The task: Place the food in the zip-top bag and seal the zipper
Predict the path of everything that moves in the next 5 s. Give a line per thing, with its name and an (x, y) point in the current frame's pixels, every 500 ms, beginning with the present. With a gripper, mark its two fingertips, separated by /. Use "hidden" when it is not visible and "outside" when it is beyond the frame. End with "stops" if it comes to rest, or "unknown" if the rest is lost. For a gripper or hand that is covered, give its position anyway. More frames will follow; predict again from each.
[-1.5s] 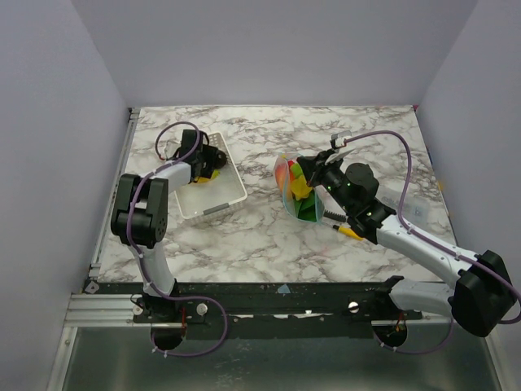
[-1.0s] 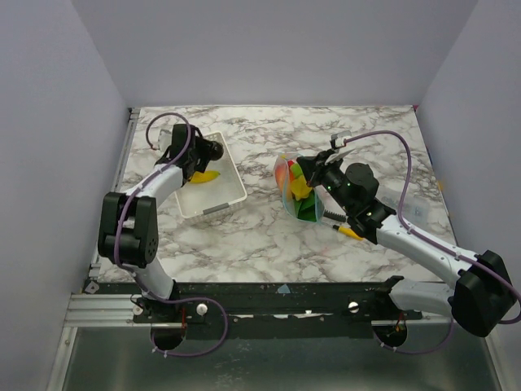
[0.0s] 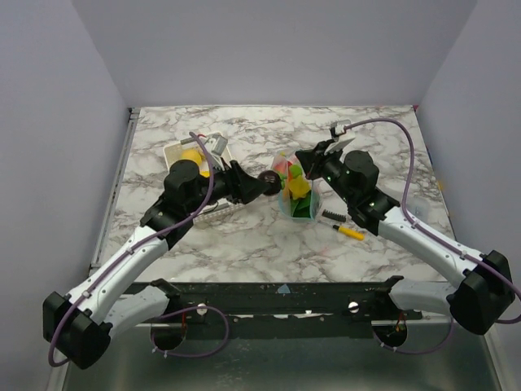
dark purple round fruit: (269, 182) (275, 180) (281, 178) (286, 182) (290, 191) (288, 190) (288, 183) (288, 187) (288, 189) (293, 190) hidden
clear zip-top bag of food with blue zipper: (296, 187) (292, 188) (288, 189) (287, 189) (290, 185) (291, 184) (294, 181) (291, 192) (289, 200) (295, 193) (299, 191)
robot's left gripper: (259, 180)/(269, 184) (271, 173)/(285, 179) (269, 166)/(285, 171) (259, 165)/(288, 175) (252, 183)/(269, 188) (274, 202)/(275, 203) (283, 192)/(283, 192) (290, 179)/(290, 179) (287, 187)/(287, 187) (286, 185)/(288, 185) (293, 182)/(307, 184)
robot's right gripper: (296, 152)/(297, 152) (289, 154)/(289, 154) (286, 155)/(287, 155) (290, 152)/(290, 152) (292, 150)/(292, 150) (294, 151)/(295, 151) (301, 145)/(301, 145) (287, 156)/(287, 156) (286, 167)/(287, 167) (299, 163)/(299, 164) (300, 160)/(301, 161)

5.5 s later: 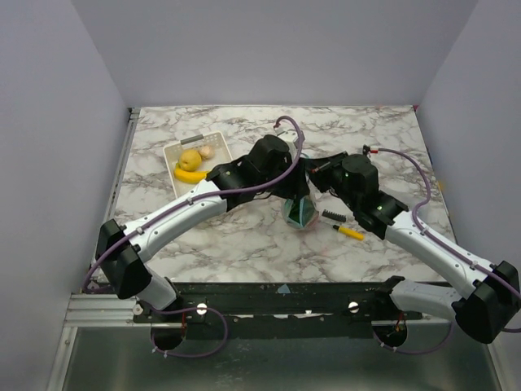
dark purple round fruit: hidden (294, 178) (287, 196) (286, 207) (286, 210) (285, 209) (285, 209) (286, 209) (286, 211) (287, 215) (294, 215)
clear zip-top bag of food with blue zipper: (300, 198) (291, 198) (278, 211) (273, 218) (273, 221) (272, 220) (272, 220) (273, 220) (272, 223) (274, 224) (285, 220)
robot's left gripper: (296, 186)/(307, 190) (288, 182)/(288, 183) (278, 196)/(278, 196) (277, 202)/(277, 202) (276, 203)/(276, 203) (277, 203)/(277, 203) (277, 204)/(277, 204) (278, 203)/(278, 204) (279, 202)/(280, 202) (279, 201)/(280, 202) (276, 196)/(287, 211)
robot's right gripper: (301, 160)/(301, 160) (294, 149)/(313, 156) (303, 158)/(312, 147) (297, 173)/(300, 160) (303, 196)/(299, 177) (298, 191)/(300, 170) (296, 157)/(309, 153) (300, 152)/(317, 155) (291, 167)/(302, 167) (296, 175)/(301, 175) (301, 165)/(301, 165)

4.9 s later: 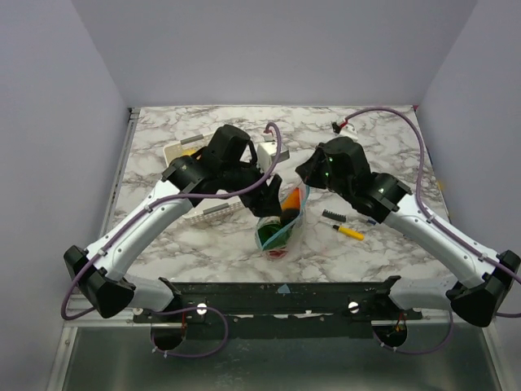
dark purple round fruit: (290, 218) (311, 205) (314, 204) hidden (308, 195) (303, 213) (299, 225) (296, 225) (289, 224) (285, 217) (281, 213)
clear zip-top bag of food with blue zipper: (280, 222) (306, 215) (312, 214) (329, 207) (315, 201) (294, 211) (288, 220) (287, 221) (280, 222) (283, 217) (288, 212)
robot's left gripper: (273, 199)/(282, 212) (290, 184)/(305, 196) (303, 176)/(323, 185) (310, 180)/(329, 188) (302, 182)/(302, 182) (289, 197)/(289, 198) (285, 199)/(285, 200) (286, 202)/(286, 202) (286, 203)/(287, 203) (272, 181)/(283, 195) (279, 168)/(294, 187)
robot's right gripper: (300, 168)/(301, 168) (302, 160)/(302, 161) (303, 156)/(304, 157) (311, 150)/(311, 151) (303, 144)/(316, 154) (312, 141)/(330, 130) (311, 188)/(314, 164) (305, 206)/(305, 180) (297, 194)/(298, 191) (299, 180)/(299, 179) (296, 183)/(296, 183)

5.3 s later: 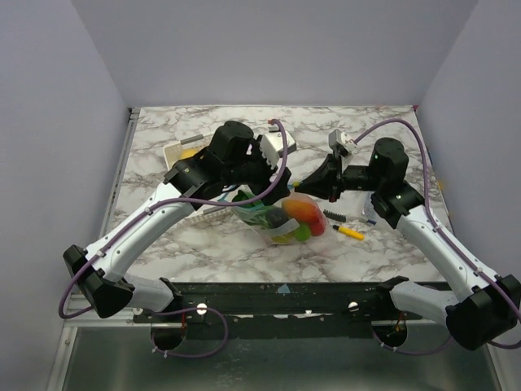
clear zip-top bag of food with blue zipper: (281, 216) (278, 215) (273, 217) stops
robot's left gripper: (276, 171)/(290, 192) (287, 194)/(287, 194) (283, 196)/(283, 197) (282, 194)/(287, 205) (287, 185)/(291, 191) (292, 187)/(293, 189) (291, 187)/(292, 188) (288, 182)/(288, 184) (287, 186)/(288, 189) (280, 196)/(283, 200) (276, 196)/(276, 196)
robot's right gripper: (295, 188)/(295, 187) (294, 190)/(294, 189) (292, 195)/(291, 185) (285, 197)/(284, 197) (285, 198)/(285, 197) (284, 198)/(284, 197) (288, 192)/(288, 191) (290, 183)/(291, 181) (284, 195)/(284, 194) stops

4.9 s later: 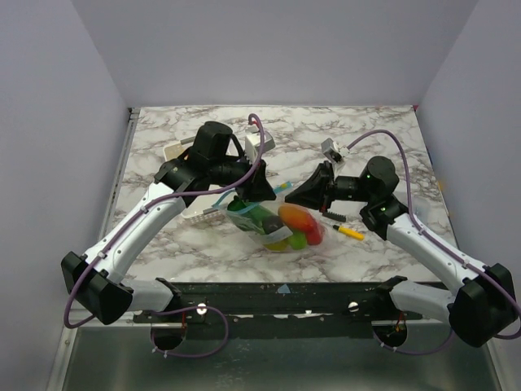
dark purple round fruit: (273, 225) (271, 224) (265, 225) (263, 226) (261, 229) (261, 230) (262, 229) (263, 229) (264, 230) (266, 231) (273, 229)
clear zip-top bag of food with blue zipper: (273, 220) (266, 219) (258, 219) (256, 221) (254, 224) (254, 225) (254, 224) (255, 224) (256, 226) (256, 226) (262, 224)
robot's left gripper: (276, 195)/(277, 196) (274, 195)/(275, 196) (273, 196)/(273, 197) (272, 199)/(272, 200) (270, 203)/(270, 203) (267, 206)/(267, 206) (270, 200)/(270, 200) (272, 203)/(272, 203) (272, 203)/(272, 203) (271, 201)/(273, 205) (282, 192)/(286, 199)
robot's right gripper: (285, 198)/(285, 198) (283, 185)/(284, 175) (280, 183)/(280, 179) (280, 186)/(280, 186) (273, 191)/(273, 190) (266, 194)/(266, 193) (282, 208)/(285, 192) (281, 200)/(282, 185) (280, 198)/(280, 193) (279, 196)/(279, 196) (283, 195)/(283, 194)

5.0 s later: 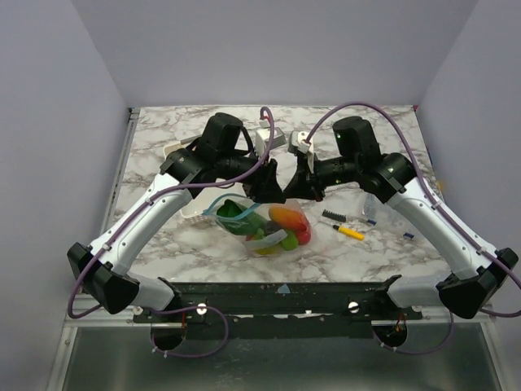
dark purple round fruit: (273, 229) (275, 226) (273, 226) (272, 227) (271, 230) (271, 229) (271, 225) (271, 219) (273, 212) (270, 224) (269, 225)
clear zip-top bag of food with blue zipper: (262, 224) (263, 222) (262, 223) (261, 224) (260, 223) (260, 224) (259, 222) (258, 217) (261, 211) (260, 218) (258, 219)
robot's left gripper: (282, 192)/(286, 199) (283, 193)/(283, 194) (278, 186)/(279, 187) (277, 193)/(278, 194) (278, 196)/(279, 197) (279, 197)/(280, 198) (279, 197)/(280, 198) (275, 184)/(276, 185) (273, 192)/(274, 193) (271, 199)/(271, 200) (271, 201)/(272, 202)
robot's right gripper: (283, 195)/(283, 194) (283, 189)/(283, 189) (286, 173)/(286, 173) (286, 188)/(297, 171) (281, 198)/(281, 187) (282, 198)/(281, 190) (277, 194)/(277, 194) (278, 175)/(279, 174) (297, 158)/(297, 158) (285, 188)/(295, 166) (279, 199)/(281, 173)

